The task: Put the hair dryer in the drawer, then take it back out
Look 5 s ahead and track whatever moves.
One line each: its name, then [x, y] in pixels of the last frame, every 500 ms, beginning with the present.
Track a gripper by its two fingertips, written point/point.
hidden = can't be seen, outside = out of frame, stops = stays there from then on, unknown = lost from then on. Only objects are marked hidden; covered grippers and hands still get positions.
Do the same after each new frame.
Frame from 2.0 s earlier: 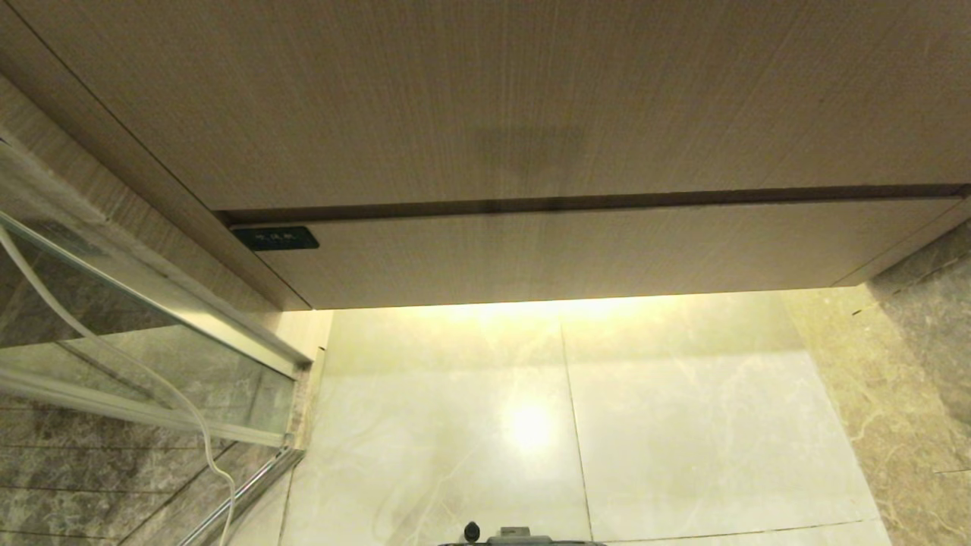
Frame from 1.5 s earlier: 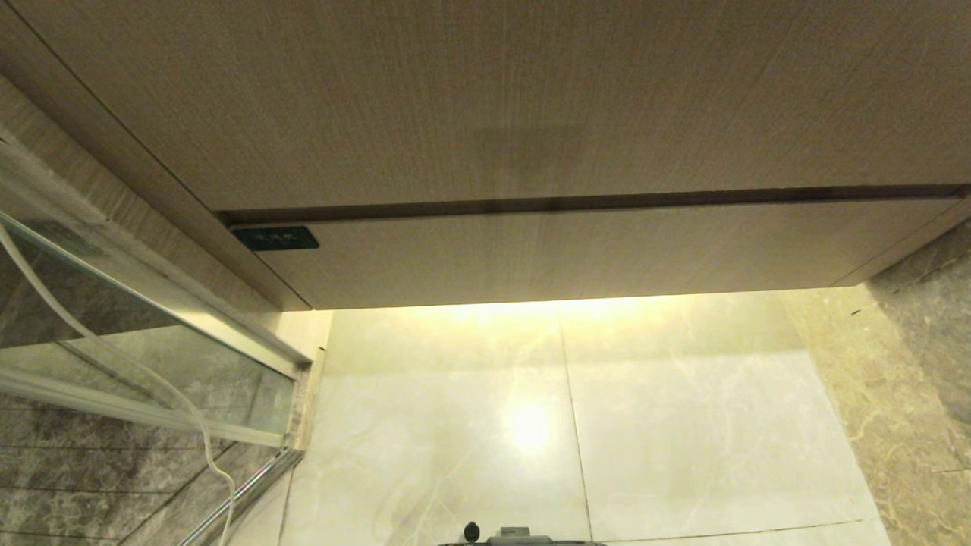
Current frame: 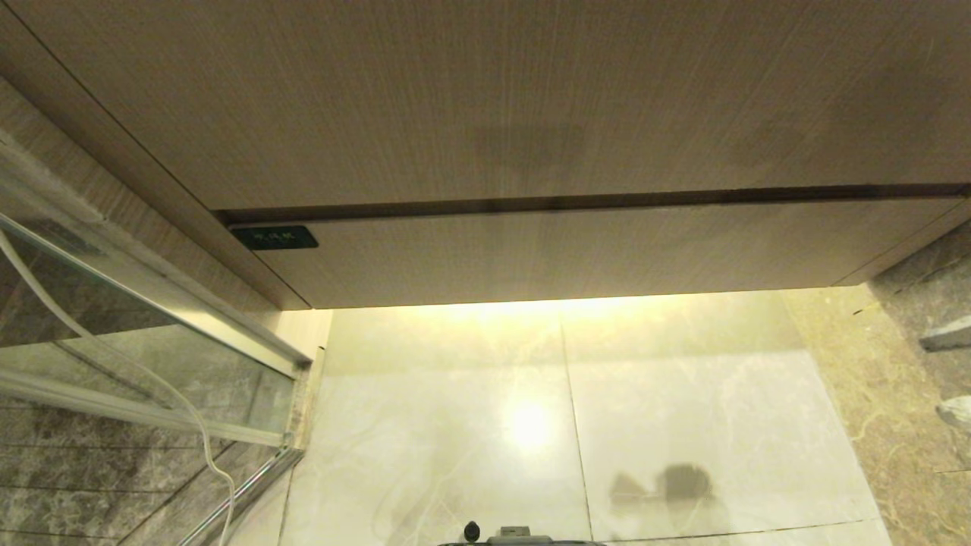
robot's right gripper: [932, 419]/[907, 348] [757, 336]/[752, 252] [715, 312]/[716, 226] [695, 301]/[696, 219] [693, 283]/[696, 206] [691, 281]/[695, 206] [687, 279]/[692, 205] [694, 292]/[697, 220] [714, 309]/[712, 238] [721, 287]/[727, 211] [714, 286]/[723, 210]

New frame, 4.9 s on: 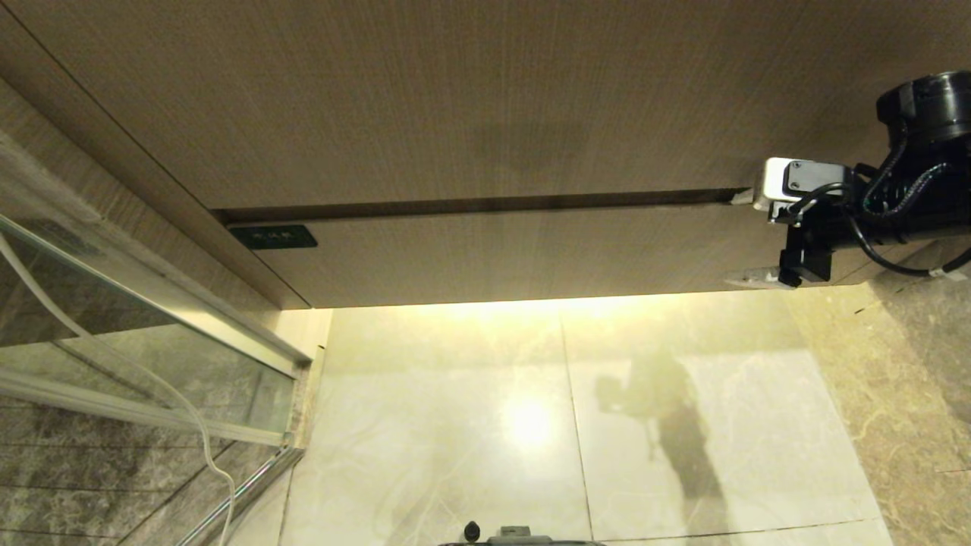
robot's right gripper: [717, 284]/[726, 208] [699, 287]/[708, 211] [688, 280]/[698, 206] [674, 276]/[686, 205] [681, 304]/[684, 234] [691, 319]/[692, 249] [703, 319]/[705, 243] [699, 308]/[707, 228] [682, 291]/[694, 213] [666, 277]/[681, 202] [660, 278]/[673, 207]

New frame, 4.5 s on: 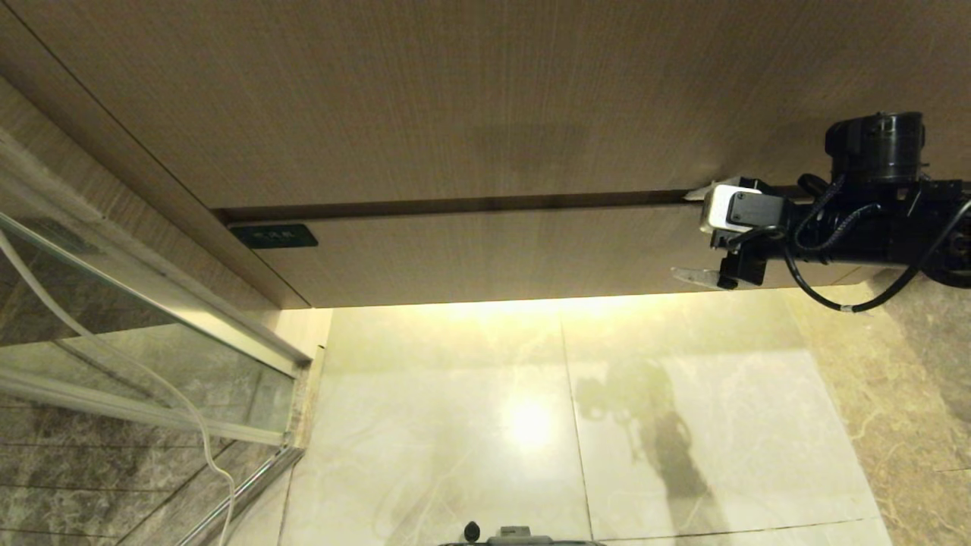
wide wooden drawer: [577, 250] [577, 250] [579, 260] [583, 281] [586, 298] [586, 301] [587, 309] [588, 318] [588, 327] [589, 334] [589, 337]
robot's right gripper: [667, 278]/[682, 203] [660, 277]/[674, 206] [677, 309]/[683, 240] [696, 339]/[697, 269] [708, 341]/[709, 268] [778, 339]/[790, 246] [916, 311]/[938, 250] outside outside outside outside

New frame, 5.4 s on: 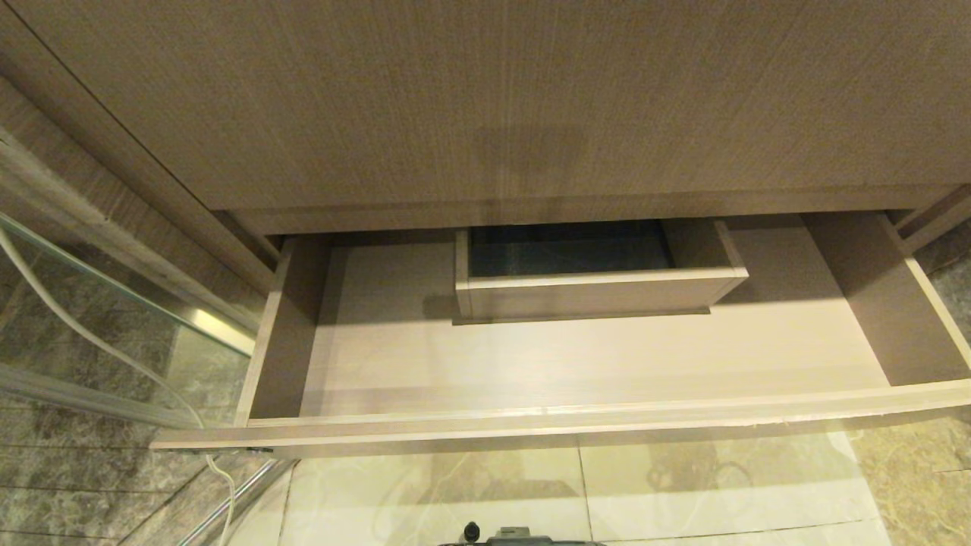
wide wooden drawer: [589, 337] [517, 346] [451, 353] [436, 350] [438, 351] [541, 353] [611, 356] [624, 358] [620, 362] [638, 383] [710, 425]

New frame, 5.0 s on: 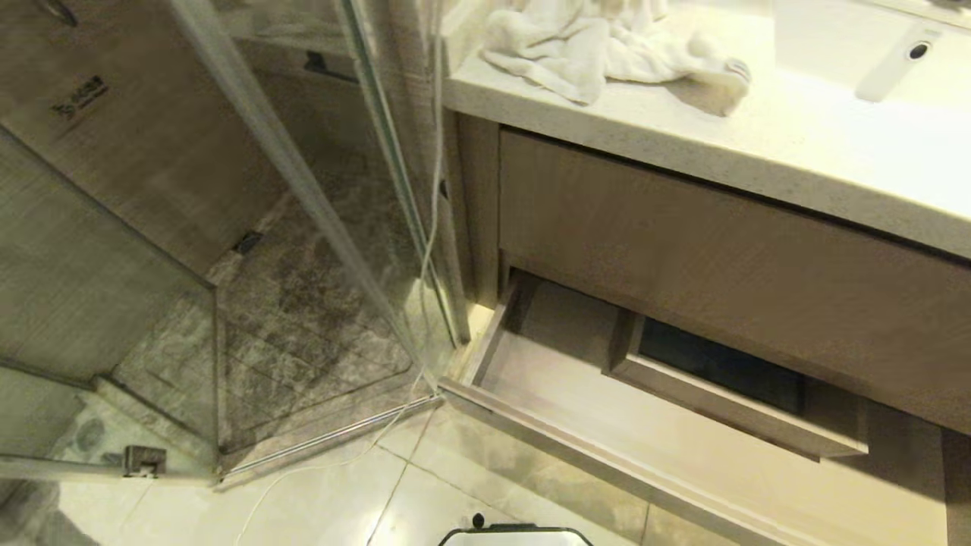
wide wooden drawer: [710, 425] [745, 448] [759, 460] [746, 450] [706, 427] [635, 399] [600, 387] [601, 388] [599, 390] [593, 397] [590, 400]

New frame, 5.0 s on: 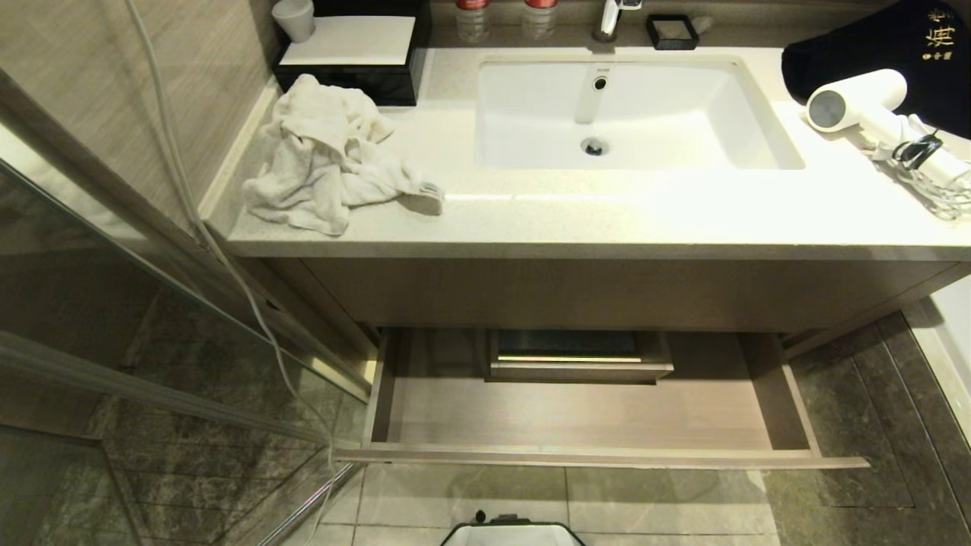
wide wooden drawer: [590, 400] [587, 404] [586, 406] [588, 430] [590, 455] [592, 475] [595, 494] [545, 480] [490, 471] [478, 470] [478, 470]

